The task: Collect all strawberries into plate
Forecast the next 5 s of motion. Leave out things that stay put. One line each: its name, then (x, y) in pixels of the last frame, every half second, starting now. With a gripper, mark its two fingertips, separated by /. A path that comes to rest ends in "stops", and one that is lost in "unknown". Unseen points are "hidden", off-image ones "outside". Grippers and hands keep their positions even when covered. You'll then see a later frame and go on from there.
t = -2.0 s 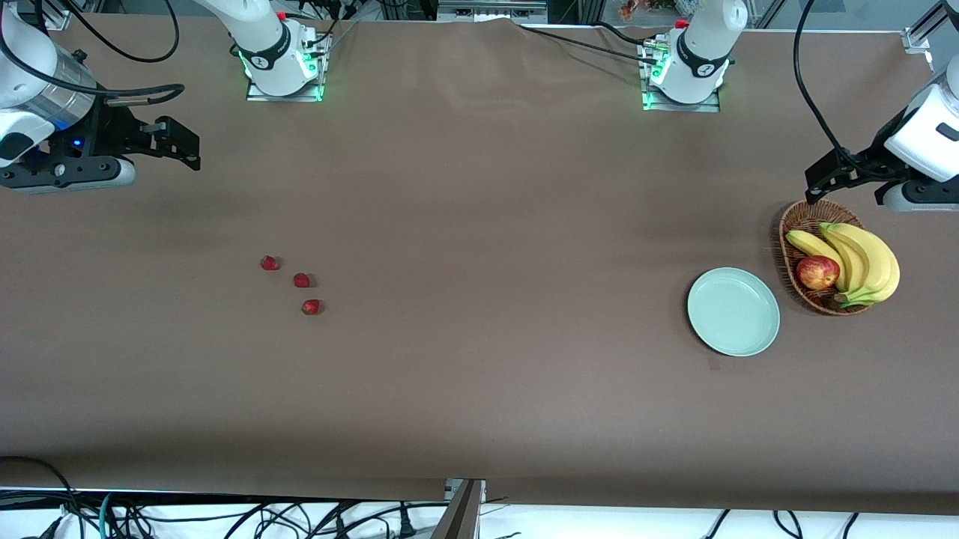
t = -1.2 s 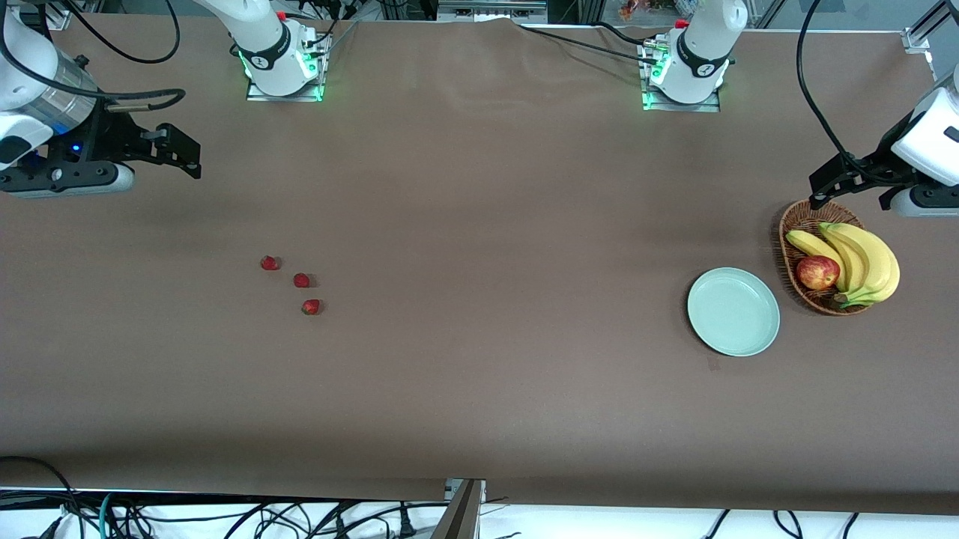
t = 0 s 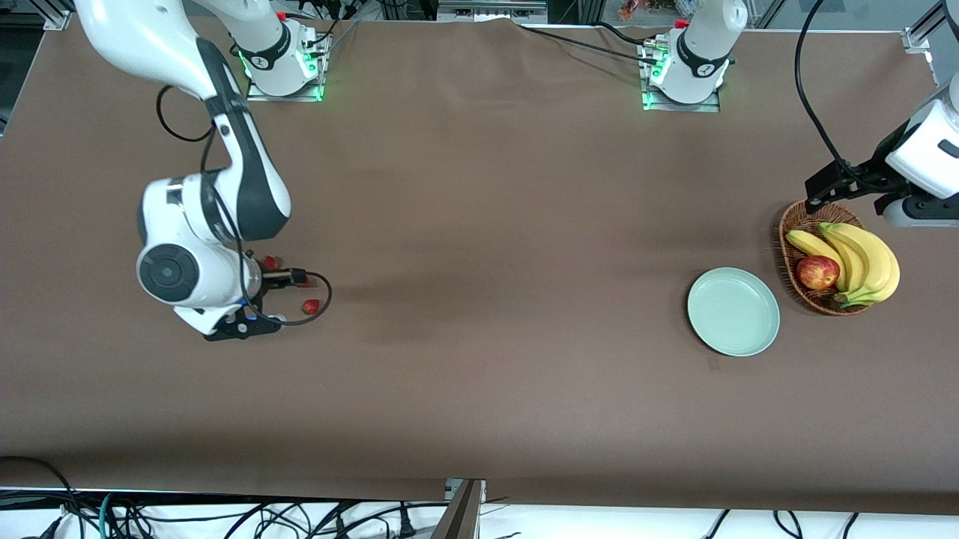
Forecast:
red strawberry: (312, 307) (312, 307) (312, 307) (312, 307) (312, 308) (322, 307) (368, 294) (440, 278) (537, 263) (571, 262) (572, 272)
robot's left gripper: (809, 208)/(872, 209) (809, 212)/(872, 213) (809, 213)/(873, 213) (809, 213)/(873, 213) (809, 213)/(873, 213) (809, 213)/(873, 213) (809, 213)/(873, 213) (809, 212)/(873, 213) (802, 211)/(866, 213) (800, 211)/(864, 212) (788, 207)/(849, 209)
robot's right gripper: (251, 287)/(296, 282) (283, 295)/(322, 290) (292, 300)/(326, 295) (299, 302)/(323, 298) (304, 303)/(317, 301) (305, 306)/(316, 305) (331, 298)/(342, 297) (435, 266)/(446, 268) (542, 254)/(551, 257) (565, 254)/(582, 259) (488, 262)/(527, 274)

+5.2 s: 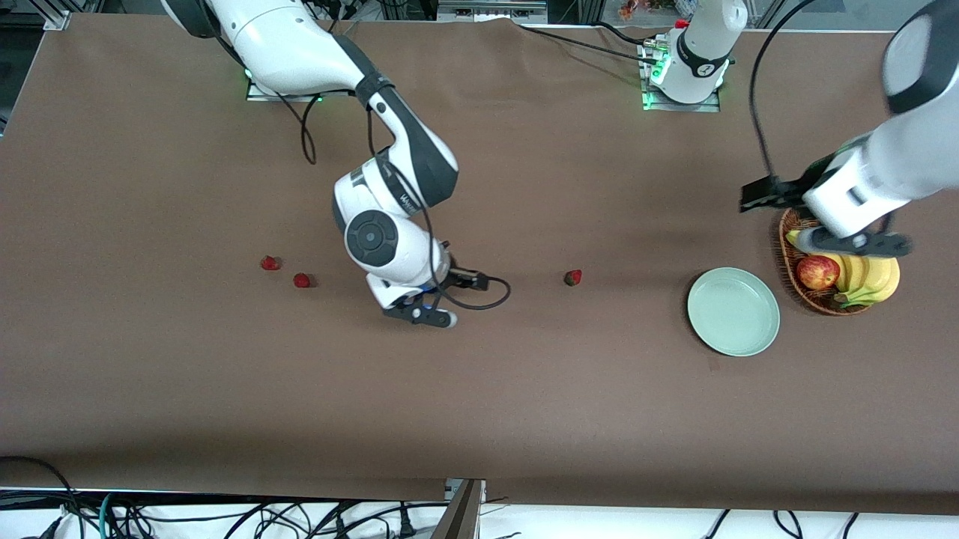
red strawberry: (572, 277) (572, 277) hidden hidden hidden hidden (713, 296) (712, 293) (711, 289) stops
red strawberry: (301, 280) hidden hidden (301, 280) (303, 282) (320, 288) (404, 273) (459, 269) (501, 271) (542, 272) (545, 273)
robot's left gripper: (743, 207)/(797, 212) (625, 255)/(669, 267) (567, 270)/(604, 283) (559, 272)/(589, 283) (573, 280)/(585, 285) (665, 277)/(676, 286) (717, 284)/(726, 296) (711, 271)/(733, 304) (699, 254)/(726, 285) (656, 246)/(688, 271) (580, 247)/(619, 261)
robot's right gripper: (437, 278)/(478, 286) (313, 297)/(355, 291) (277, 288)/(316, 280) (281, 278)/(312, 271) (294, 276)/(305, 274) (308, 286)/(319, 283) (391, 269)/(403, 268) (489, 257)/(501, 258) (542, 256)/(556, 259) (514, 258)/(547, 265) (364, 284)/(402, 279)

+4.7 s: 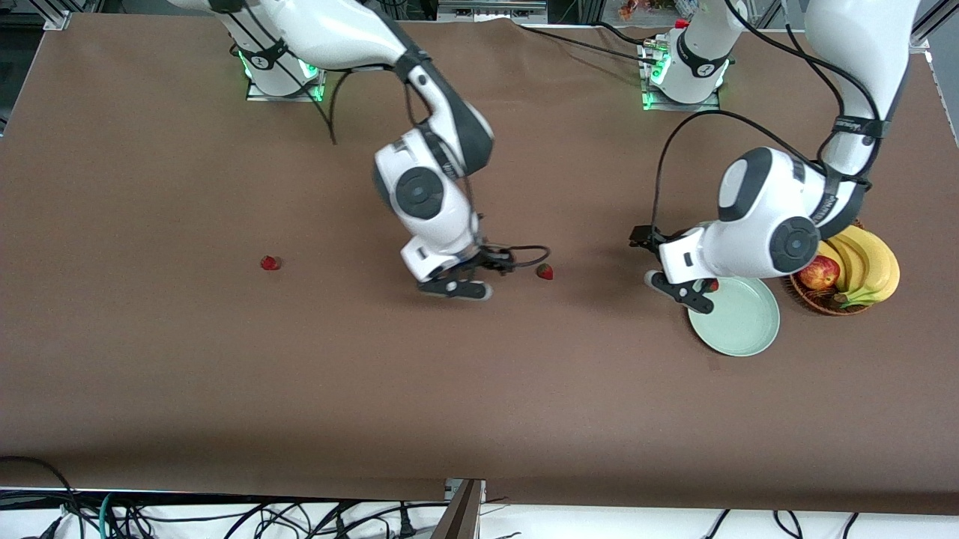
robot's left gripper: (631, 242)/(667, 262) (553, 254)/(592, 266) (556, 261)/(596, 273) (554, 260)/(594, 272) (560, 259)/(601, 269) (552, 259)/(591, 269) (526, 260)/(563, 269) (537, 271)/(556, 275) (554, 280)/(567, 282) (617, 277)/(631, 283) (695, 283)/(706, 293)
robot's right gripper: (460, 269)/(496, 273) (306, 286)/(344, 277) (240, 279)/(276, 267) (243, 270)/(276, 260) (256, 269)/(284, 260) (262, 269)/(282, 262) (265, 268)/(277, 264) (278, 273)/(291, 269) (309, 271)/(322, 268) (360, 260)/(373, 260) (439, 246)/(452, 248)

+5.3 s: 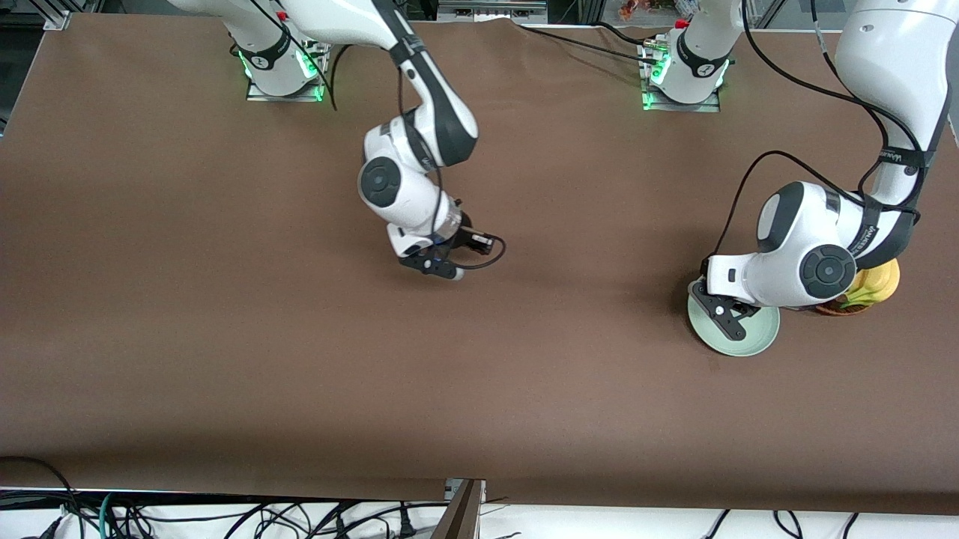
red strawberry: hidden hidden (565, 265) (557, 287) (557, 284) hidden hidden hidden hidden hidden (743, 343)
robot's left gripper: (706, 282)/(716, 294) (712, 289)/(726, 314) (701, 275)/(727, 310) (676, 265)/(709, 295) (596, 274)/(631, 297) (548, 275)/(583, 292) (547, 281)/(574, 293) (560, 286)/(572, 291) (611, 282)/(625, 288) (704, 291)/(714, 302) (719, 288)/(736, 313)
robot's right gripper: (476, 248)/(489, 251) (545, 257)/(555, 262) (559, 254)/(575, 264) (536, 254)/(565, 273) (444, 254)/(484, 270) (347, 260)/(391, 272) (262, 241)/(311, 245) (234, 232)/(288, 233) (181, 193)/(237, 193) (172, 185)/(230, 183) (137, 187)/(196, 183)

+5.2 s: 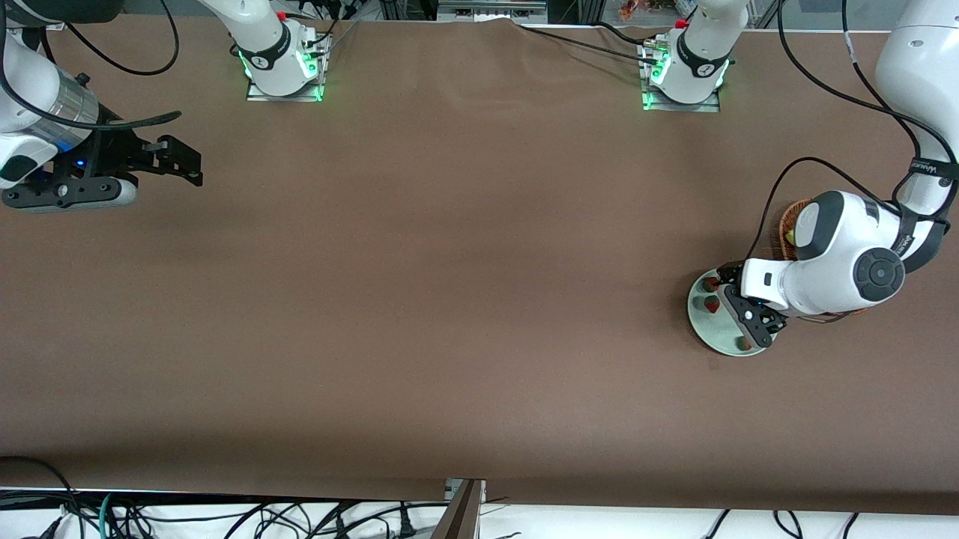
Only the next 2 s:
robot's left gripper: (717, 284)/(740, 319) (745, 259)/(777, 293) (745, 225)/(795, 249) (811, 209)/(876, 219) (798, 211)/(861, 214)

